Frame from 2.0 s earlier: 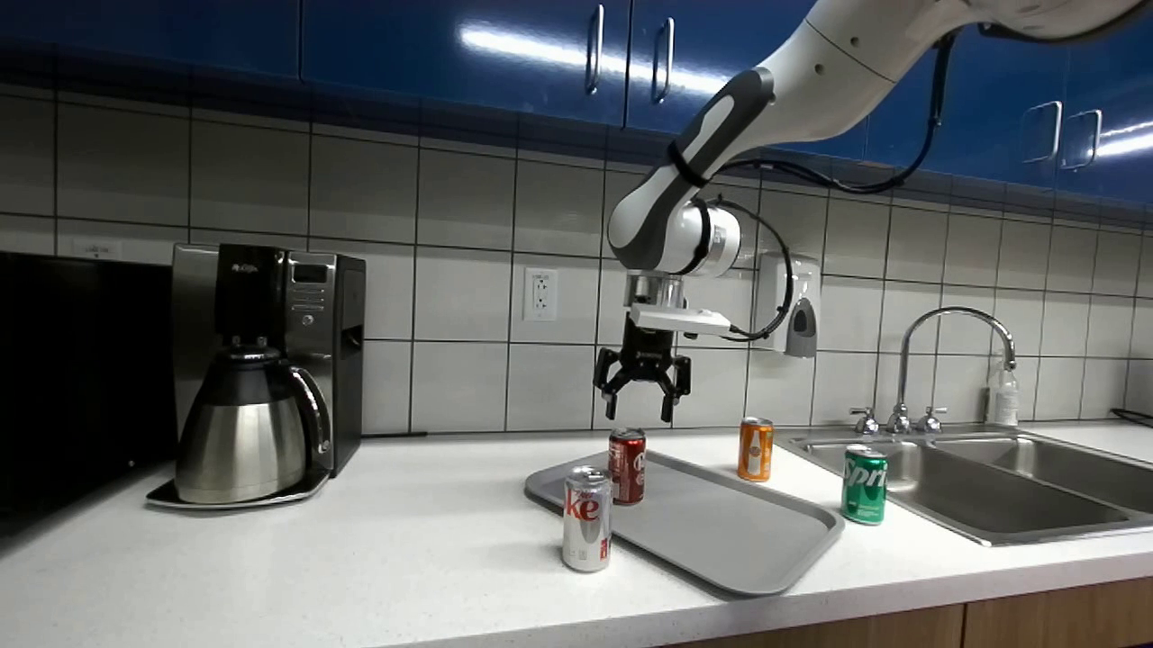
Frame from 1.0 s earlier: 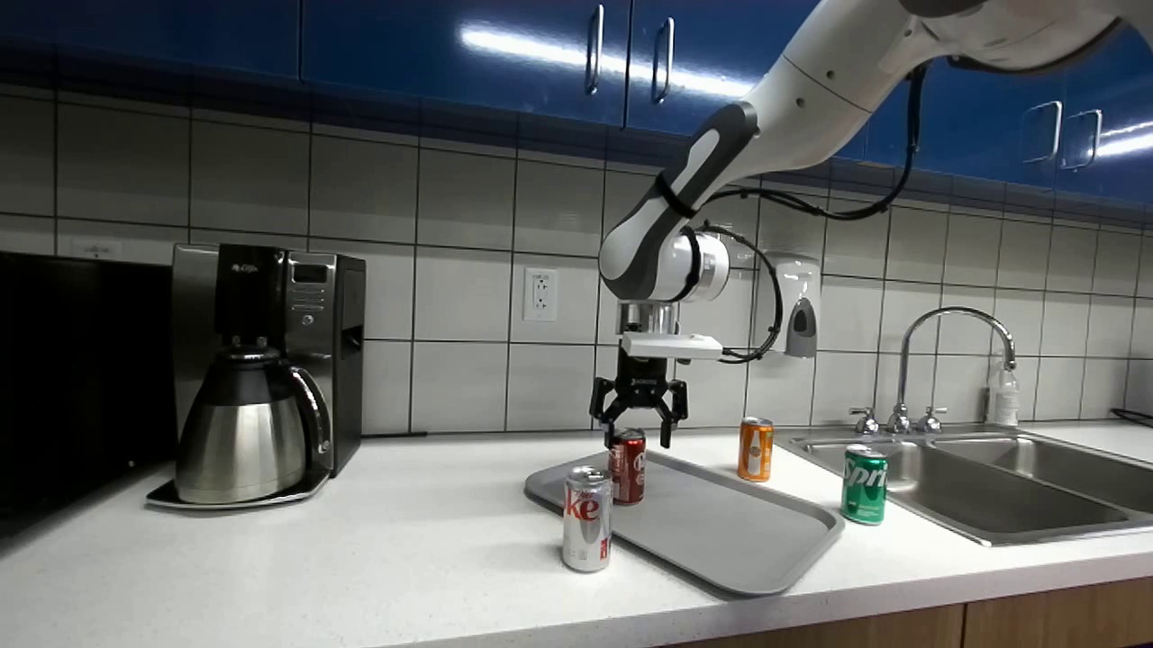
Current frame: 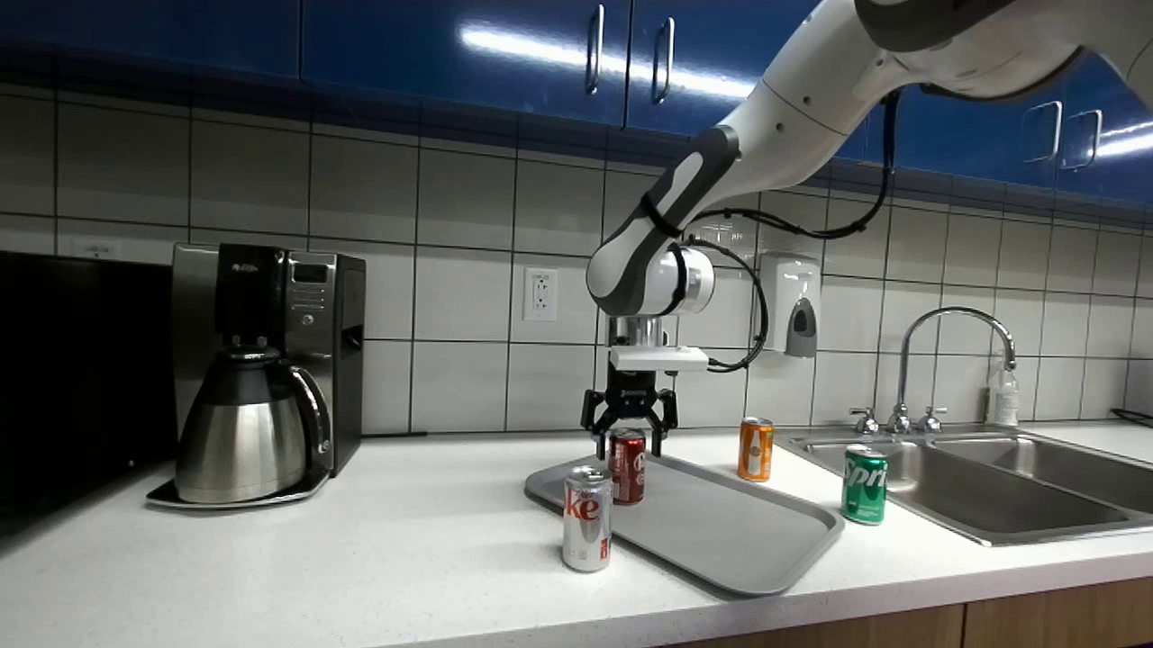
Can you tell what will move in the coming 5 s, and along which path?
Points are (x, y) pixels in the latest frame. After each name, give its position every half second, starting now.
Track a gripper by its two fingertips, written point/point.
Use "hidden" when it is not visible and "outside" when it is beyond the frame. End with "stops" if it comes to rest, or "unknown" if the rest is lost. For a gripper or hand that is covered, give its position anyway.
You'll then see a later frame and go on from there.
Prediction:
red Dr Pepper can: (627, 466) (627, 466) (629, 466) (626, 461) (606, 434) (575, 414) (551, 409) (541, 409) (513, 416) (479, 424) (471, 431)
gripper: (654, 455)/(604, 459) (653, 455)/(603, 459) (646, 461)/(613, 464) (644, 456)/(611, 459) (626, 428)/(593, 431) (595, 409)/(561, 411) (568, 405)/(534, 407) (560, 404)/(525, 406) (543, 409)/(507, 411) (495, 420)/(455, 422) (493, 424)/(454, 426)

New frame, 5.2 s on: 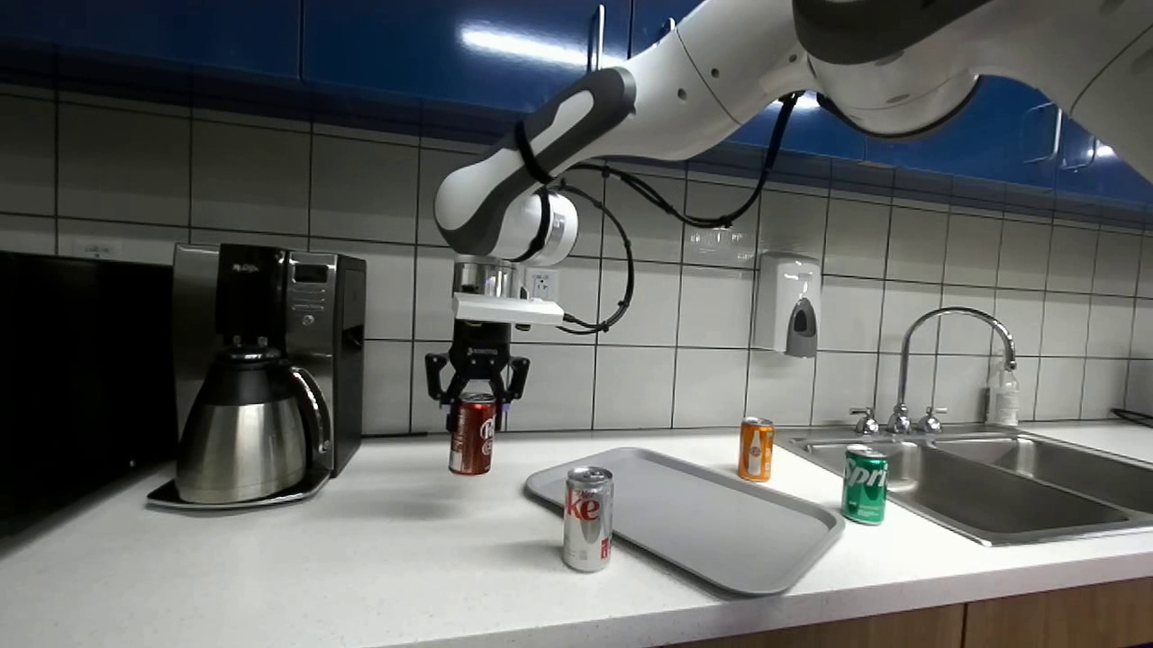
red Dr Pepper can: (472, 434) (472, 441) (480, 452) (489, 464) (497, 475) (499, 479) (501, 483) stops
gripper: (494, 429)/(455, 431) (494, 436)/(454, 439) (497, 442)/(458, 446) (510, 458)/(471, 463) (518, 466)/(479, 473) (522, 472)/(483, 479) (523, 473)/(483, 480) (530, 454)/(472, 463) (530, 420)/(473, 426) (556, 396)/(500, 400) (603, 398)/(549, 402)

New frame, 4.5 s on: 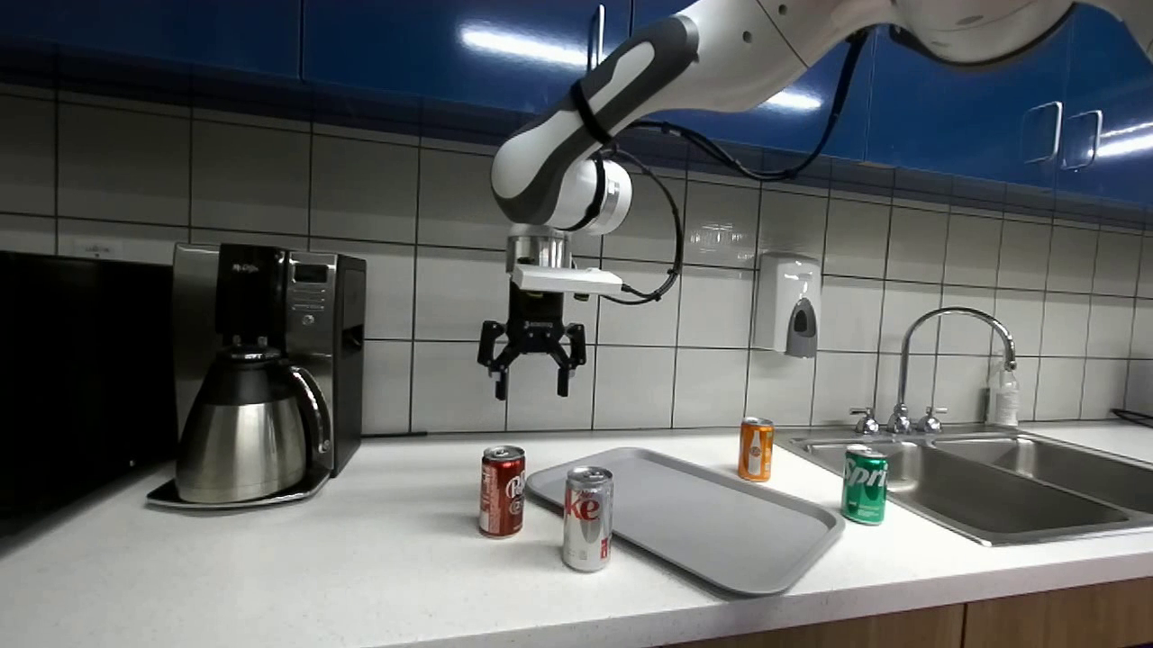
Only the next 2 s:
gripper: (559, 395)/(503, 400) (606, 398)/(552, 403) (654, 396)/(600, 401) (693, 401)/(637, 403) (723, 397)/(666, 399)

